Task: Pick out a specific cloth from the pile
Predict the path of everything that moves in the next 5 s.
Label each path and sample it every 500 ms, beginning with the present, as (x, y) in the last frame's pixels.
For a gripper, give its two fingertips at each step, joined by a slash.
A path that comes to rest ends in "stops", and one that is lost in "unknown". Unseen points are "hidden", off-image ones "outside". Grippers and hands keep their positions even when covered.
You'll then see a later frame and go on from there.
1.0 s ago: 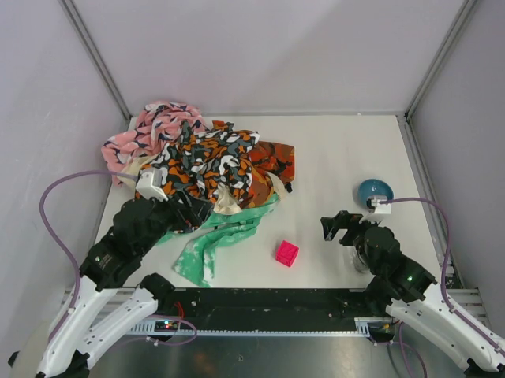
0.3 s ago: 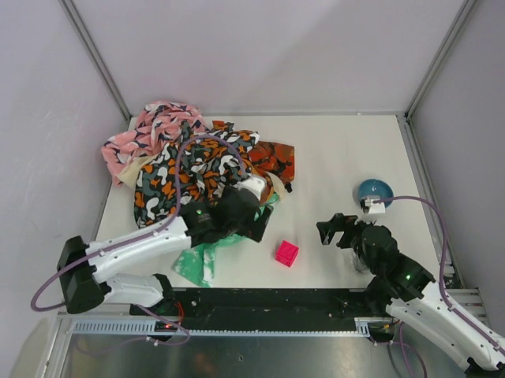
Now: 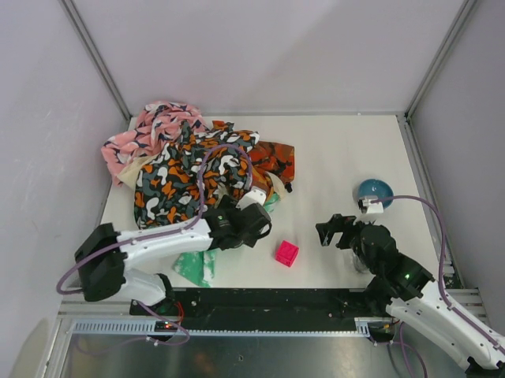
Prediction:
grey cloth: hidden hidden hidden hidden (194, 174) (186, 177) (186, 177) (187, 180) (192, 193) (225, 185) (348, 116)
green tie-dye cloth: (213, 239) (213, 239) (211, 236) (204, 225) (178, 164) (164, 160) (164, 160) (165, 161) (167, 168) (168, 178) (173, 185)
black, orange and white camouflage cloth: (193, 172) (192, 169) (190, 164) (183, 154) (145, 115) (126, 124) (126, 124) (127, 123) (132, 122) (136, 122) (137, 122)
orange and brown camouflage cloth: (266, 169) (266, 168) (264, 166) (258, 158) (239, 142) (234, 139) (234, 139) (235, 139) (236, 140) (237, 142) (241, 146)
cream cloth: (207, 184) (206, 182) (203, 178) (197, 170) (197, 127) (185, 123) (185, 123) (184, 123) (173, 123) (162, 127) (168, 128)
left gripper: (267, 220)/(253, 240) (259, 216)/(246, 235) (250, 205)/(239, 222) (242, 176)/(231, 190) (191, 98)/(178, 102) (180, 95)/(166, 95) (178, 96)/(164, 96) (179, 99)/(164, 99) (180, 109)/(166, 109) (189, 125)/(176, 128) (200, 140)/(189, 153)
right gripper: (322, 244)/(338, 248) (322, 245)/(338, 248) (322, 245)/(338, 248) (322, 245)/(338, 248) (315, 242)/(331, 243) (279, 229)/(296, 229) (202, 186)/(216, 195) (191, 169)/(196, 183) (210, 184)/(214, 192) (234, 160)/(237, 165) (357, 90)/(360, 95)

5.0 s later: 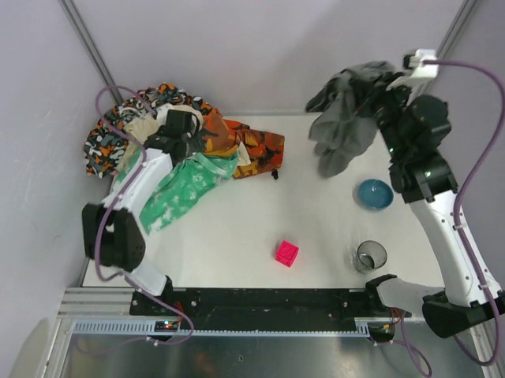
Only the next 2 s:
grey cloth: (347, 116) (374, 139) (370, 160) (362, 159) (362, 159)
left gripper: (200, 139)/(189, 153) (188, 144)/(200, 171) (183, 156)/(200, 183) (184, 166)/(203, 192) (185, 174)/(204, 199)
right gripper: (357, 89)/(359, 94) (384, 117)/(386, 122) (374, 137)/(382, 151) (390, 134)/(407, 152) (372, 181)/(388, 203)

